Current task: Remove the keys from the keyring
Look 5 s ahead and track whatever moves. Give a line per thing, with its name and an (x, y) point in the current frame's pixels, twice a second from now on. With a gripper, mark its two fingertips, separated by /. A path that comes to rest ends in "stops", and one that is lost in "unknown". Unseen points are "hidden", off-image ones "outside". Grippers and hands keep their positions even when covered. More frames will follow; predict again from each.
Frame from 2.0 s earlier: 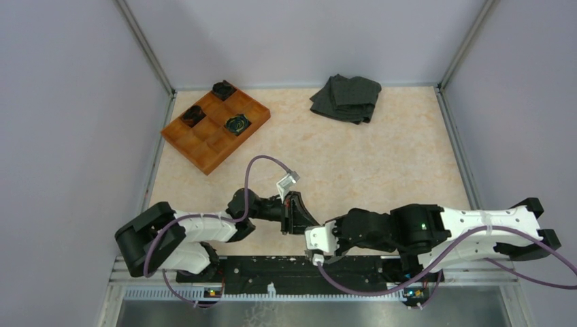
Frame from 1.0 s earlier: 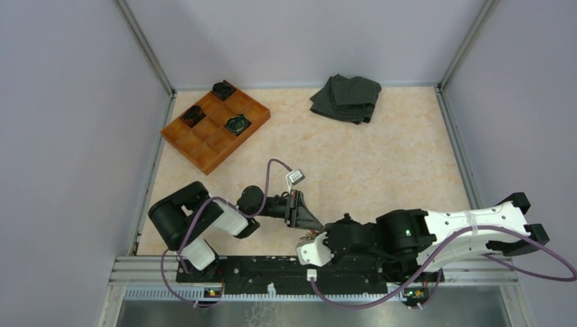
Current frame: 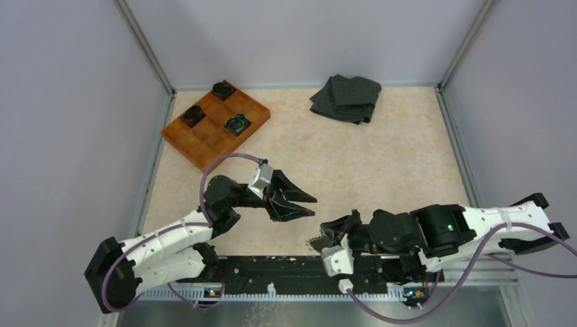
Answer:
large metal keyring with keys: (319, 243) (318, 246) (322, 245) (322, 240) (311, 239) (307, 235) (302, 234) (303, 241) (302, 246) (301, 253) (302, 254)
robot's left gripper: (317, 201)/(315, 212) (319, 215)/(313, 227) (325, 225)/(316, 240) (322, 232)/(318, 239) (324, 230)/(324, 230) (322, 221)/(322, 221) (318, 214)/(317, 222) (308, 213)/(305, 228) (305, 211)/(304, 222) (309, 214)/(306, 228) (310, 224)/(305, 237)
robot's right gripper: (321, 226)/(321, 225) (319, 232)/(319, 232) (315, 226)/(314, 226) (313, 217)/(313, 216) (316, 210)/(316, 210) (317, 207)/(317, 206) (309, 207)/(309, 207) (310, 212)/(310, 211) (308, 218)/(308, 217) (307, 224)/(307, 223) (307, 226)/(307, 226)

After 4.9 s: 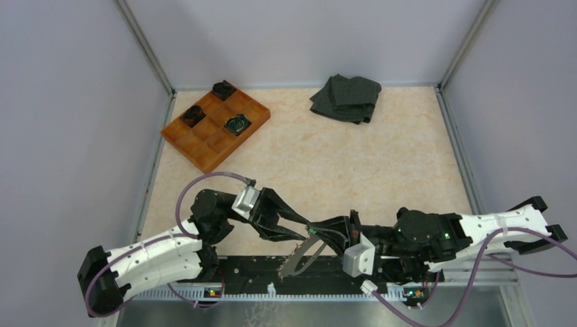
large metal keyring with keys: (302, 255) (302, 253) (306, 249) (306, 246) (305, 242) (307, 231) (308, 224) (309, 219) stops
robot's left gripper: (310, 224)/(306, 237) (313, 226)/(309, 235) (314, 229)/(314, 229) (318, 218)/(318, 218) (320, 216)/(320, 216) (315, 205)/(315, 205) (315, 200)/(315, 200) (312, 196)/(312, 196) (310, 192)/(310, 192) stops
robot's right gripper: (307, 226)/(307, 225) (306, 225)/(306, 224) (307, 222)/(307, 221) (311, 213)/(312, 212) (314, 211)/(314, 210) (314, 210)/(314, 209) (316, 207)/(316, 207) (315, 202)/(316, 202) (315, 193)/(316, 192) stops

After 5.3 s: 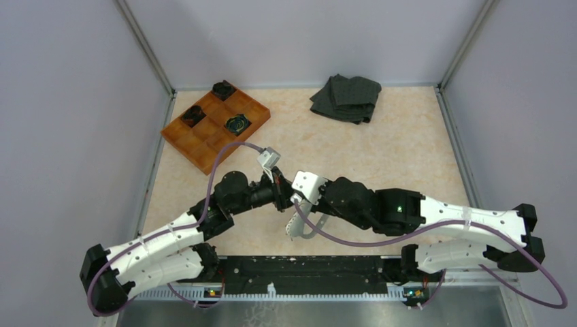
large metal keyring with keys: (306, 219) (305, 219) (306, 218) (305, 210) (303, 206) (301, 202) (299, 200) stops
robot's left gripper: (310, 192)/(310, 192) (310, 194)/(310, 194) (311, 194)/(311, 194) (306, 188)/(309, 193) (300, 189)/(303, 195) (302, 188)/(305, 195) (302, 186)/(305, 194) (303, 182)/(306, 187) (304, 180)/(306, 185) stops
robot's right gripper: (315, 188)/(315, 188) (314, 189)/(315, 188) (314, 189)/(314, 188) (312, 188)/(313, 187) (311, 186)/(311, 185) (309, 183)/(309, 183) (307, 180)/(307, 180) (307, 180)/(308, 179) (307, 180)/(307, 179) (309, 178)/(309, 178) (313, 173)/(314, 172)

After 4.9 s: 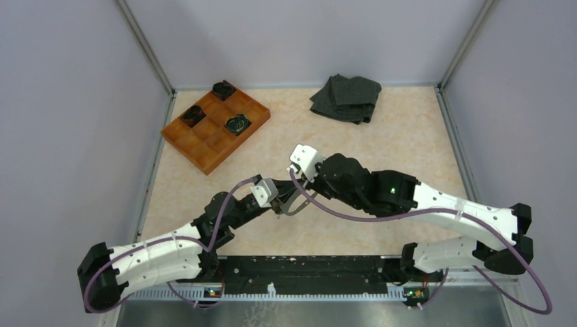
robot's left gripper: (304, 181)/(304, 181) (303, 180)/(305, 183) (305, 180)/(308, 185) (304, 179)/(308, 184) (306, 178)/(309, 182) (308, 179)/(308, 179) (307, 181)/(307, 181) (307, 182)/(308, 185) (308, 182)/(311, 186) (312, 181)/(313, 183) (312, 190)/(312, 190)
robot's right gripper: (313, 173)/(314, 173) (311, 174)/(312, 173) (310, 176)/(310, 176) (309, 177)/(309, 176) (308, 178)/(308, 177) (311, 176)/(311, 175) (316, 173)/(316, 173) (314, 177)/(314, 176) (314, 179)/(314, 178) (313, 180)/(313, 179) (317, 191)/(317, 190)

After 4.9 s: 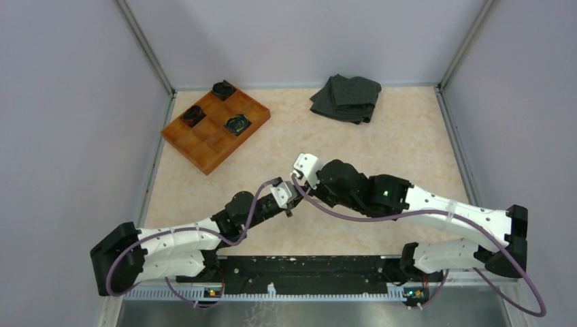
large metal keyring with keys: (303, 196) (305, 213) (305, 211) (302, 215) (303, 216) (305, 218) (306, 218) (305, 218) (300, 216) stops
robot's left gripper: (313, 186)/(313, 186) (309, 204)/(309, 204) (306, 205)/(306, 205) (304, 206)/(304, 206) (304, 203)/(304, 204) (304, 202)/(305, 205) (306, 203)/(307, 206) (304, 203)/(306, 207) (303, 204)/(304, 207) (307, 203)/(308, 206) (310, 205)/(310, 205)
robot's right gripper: (317, 187)/(317, 186) (315, 204)/(316, 203) stops

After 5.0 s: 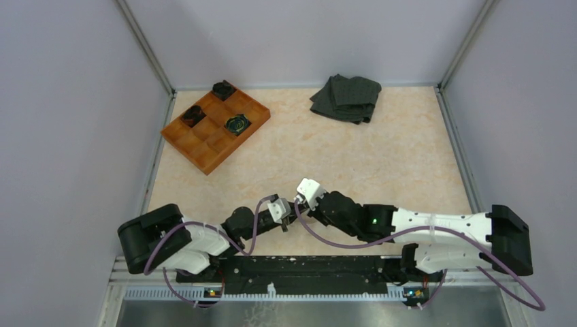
robot's right gripper: (311, 203)/(311, 202) (317, 201)/(317, 201) (319, 203)/(320, 203) (318, 207)/(319, 206) (317, 208)/(318, 207) (313, 206)/(314, 205) (313, 207)/(314, 206) (314, 208)/(314, 207) (315, 207)/(315, 207) (322, 202)/(322, 202) (325, 198)/(325, 197)

